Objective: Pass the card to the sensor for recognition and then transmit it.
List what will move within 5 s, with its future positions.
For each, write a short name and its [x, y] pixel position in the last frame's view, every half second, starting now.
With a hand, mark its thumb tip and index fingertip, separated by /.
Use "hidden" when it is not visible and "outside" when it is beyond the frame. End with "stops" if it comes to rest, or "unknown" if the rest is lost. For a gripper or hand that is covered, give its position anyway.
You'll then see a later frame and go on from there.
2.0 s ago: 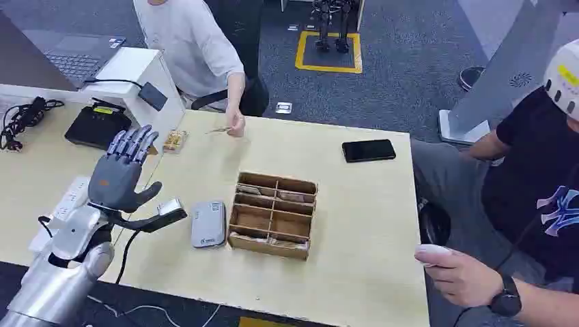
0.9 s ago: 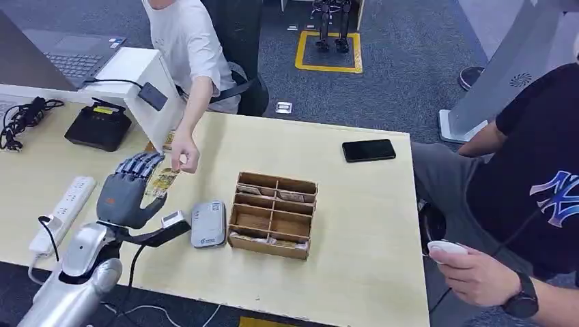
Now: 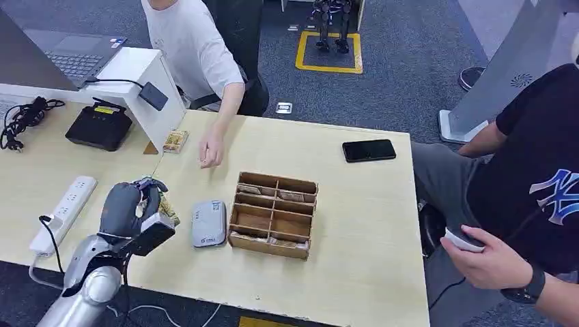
yellow picture card: [166, 210] [175, 216] [170, 208] [167, 207] [167, 213] [168, 216] [185, 225] [193, 227] [194, 227] [194, 227] [216, 229]
white VR controller: [468, 245] [468, 247] [451, 249] [436, 254] [424, 255] [424, 246] [425, 235] [420, 217] [422, 212] [422, 208] [424, 202]
five-fingered robot hand: [158, 194]/[166, 190] [167, 194]/[176, 189] [160, 186]/[170, 182] [156, 186]/[166, 181] [157, 194]/[167, 188] [160, 197]/[170, 193] [176, 208]/[185, 202] [184, 210]/[193, 205] [185, 210]/[194, 205] [185, 210]/[194, 205] [205, 212]/[214, 207]
assistant's right hand (as seen in image): [202, 159]/[203, 167] [185, 140]/[191, 152] [178, 129]/[173, 145] [191, 141]/[194, 151] [197, 149]/[200, 156] [200, 148]/[203, 154] [200, 144]/[204, 149] [208, 151]/[215, 153] [226, 194]/[242, 188] [197, 199]/[228, 204] [197, 202]/[226, 217]
operator's hand: [462, 228]/[441, 239] [462, 230]/[441, 243] [444, 234]/[426, 247] [428, 241]/[412, 254] [416, 243]/[401, 255] [417, 234]/[403, 246] [419, 223]/[403, 235] [414, 206]/[400, 217] [417, 200]/[403, 210] [417, 197]/[403, 206] [420, 191]/[405, 200]

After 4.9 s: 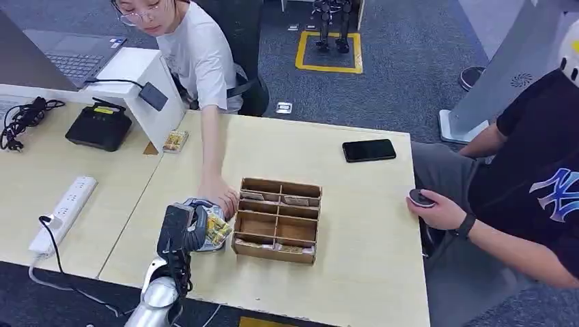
yellow picture card: [214, 228] [225, 235] [230, 235] [218, 213] [215, 210] [209, 214] [205, 214] [204, 215] [204, 215] [205, 223] [207, 231]
white VR controller: [426, 202] [416, 202] [408, 209] [404, 204] [398, 210] [396, 213] [397, 212] [399, 212] [401, 212] [398, 212] [396, 212]
five-fingered robot hand: [203, 211]/[212, 206] [215, 217]/[224, 212] [220, 216]/[229, 211] [206, 198]/[215, 192] [204, 193]/[214, 187] [202, 195]/[212, 190] [201, 196]/[210, 193] [200, 196]/[208, 193] [199, 196]/[207, 193] [202, 204]/[210, 200] [206, 211]/[213, 206]
operator's hand: [422, 191]/[407, 200] [411, 191]/[396, 200] [404, 199]/[388, 208] [399, 193]/[384, 202] [394, 197]/[377, 207] [392, 202]/[376, 211] [394, 201]/[377, 210] [396, 201]/[381, 210] [398, 201]/[384, 210] [395, 201]/[381, 210] [392, 201]/[378, 210]

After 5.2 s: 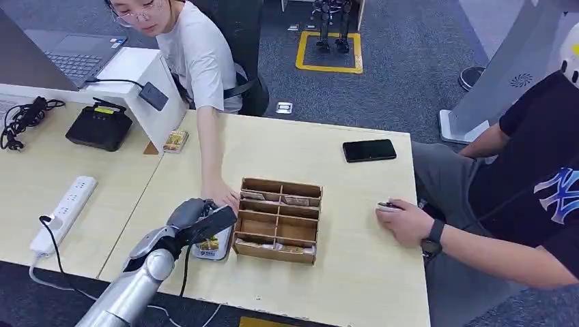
yellow picture card: [207, 234] [210, 230] [213, 227] [212, 225] [212, 224] [213, 224] [211, 223] stops
five-fingered robot hand: [207, 214]/[214, 209] [206, 209]/[214, 203] [207, 204]/[214, 198] [207, 203]/[214, 197] stops

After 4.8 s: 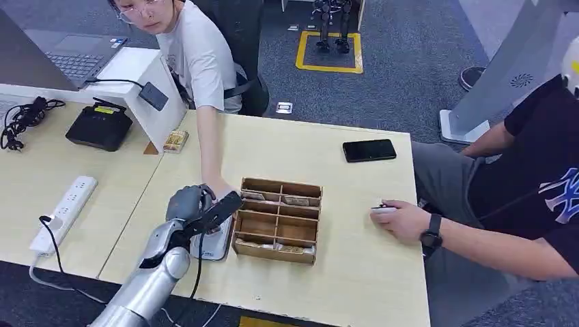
assistant's right hand (as seen in image): [203, 205]/[233, 214] [203, 206]/[233, 216] [203, 207]/[233, 217] [203, 207]/[233, 218] [207, 192]/[230, 203] [208, 166]/[223, 176] [206, 141]/[213, 151] [205, 139]/[212, 150] [203, 137]/[210, 148] stops

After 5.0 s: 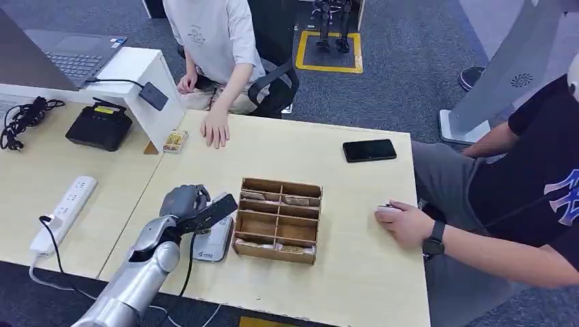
yellow picture card: [202, 219] [204, 220] [209, 220] [195, 192] [172, 159] [166, 145] [169, 143] [178, 129] [177, 133] [176, 137] [175, 140]
white VR controller: [393, 214] [394, 210] [396, 198] [392, 185] [381, 182] [367, 185] [371, 182] [430, 187] [455, 190] [481, 192] [498, 195]
five-fingered robot hand: [202, 200]/[210, 197] [203, 201]/[211, 198] [204, 201]/[213, 196] [187, 173]/[196, 167] [160, 141]/[170, 135] [155, 134]/[163, 127] [159, 135]/[167, 129] [150, 145]/[151, 111] [165, 179]/[170, 138] [181, 214]/[189, 165] [194, 243]/[207, 188]
assistant's right hand (as seen in image): [203, 136]/[208, 145] [203, 135]/[208, 145] [203, 135]/[208, 145] [206, 131]/[210, 142] [202, 125]/[208, 130] [168, 141]/[180, 148] [166, 142]/[170, 154] [183, 132]/[179, 143] [181, 133]/[180, 143] stops
operator's hand: [391, 201]/[375, 213] [391, 198]/[375, 207] [392, 185]/[373, 192] [389, 171]/[369, 177] [381, 170]/[358, 175] [371, 173]/[346, 179] [374, 169]/[348, 176] [438, 177]/[409, 172] [459, 180]/[434, 176] [481, 182]/[460, 181] [496, 185]/[478, 185]

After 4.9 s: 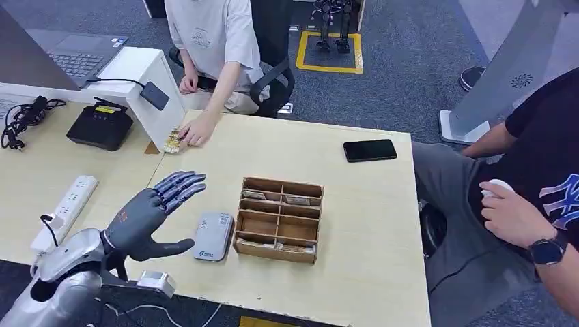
white VR controller: [501, 194] [486, 196] [476, 199] [478, 197] [480, 194] [474, 188] [466, 185] [456, 188] [447, 191] stops
slim reddish smartphone: [205, 83] [206, 84] [207, 85] [207, 85] [204, 83] [191, 69] [171, 45] [166, 38] [173, 45] [179, 51] [183, 54]
five-fingered robot hand: [193, 242]/[204, 186] [201, 247]/[216, 195] [205, 249]/[223, 200] [210, 257]/[230, 209] [216, 275]/[240, 227] [219, 285]/[246, 238] [230, 280]/[255, 231] [239, 275]/[262, 225] [241, 272]/[264, 222] [242, 268]/[264, 218] [243, 265]/[261, 216]
assistant's right hand (as seen in image): [179, 135]/[182, 145] [177, 133]/[181, 146] [175, 132]/[180, 147] [176, 131]/[180, 146] [176, 131]/[181, 146] [177, 128]/[180, 147] [180, 128]/[181, 146] [181, 129]/[181, 145] [180, 129]/[181, 145] [181, 113]/[179, 129] [188, 50]/[171, 59]
assistant's left hand (as seen in image): [195, 87]/[192, 91] [200, 87]/[197, 93] [204, 88]/[202, 94] [207, 88]/[205, 96] [203, 82]/[201, 91] [192, 65]/[186, 72] [181, 41]/[171, 48] [180, 33]/[169, 44] [177, 37]/[170, 50] [171, 44]/[170, 57] [171, 50]/[171, 61]
operator's hand: [498, 184]/[480, 184] [484, 187]/[467, 187] [473, 189]/[457, 191] [476, 190]/[461, 190] [477, 187]/[463, 188] [472, 182]/[457, 182] [464, 179]/[449, 179] [455, 182]/[440, 182] [447, 185]/[431, 185] [442, 187]/[427, 188] [443, 188]/[429, 190]

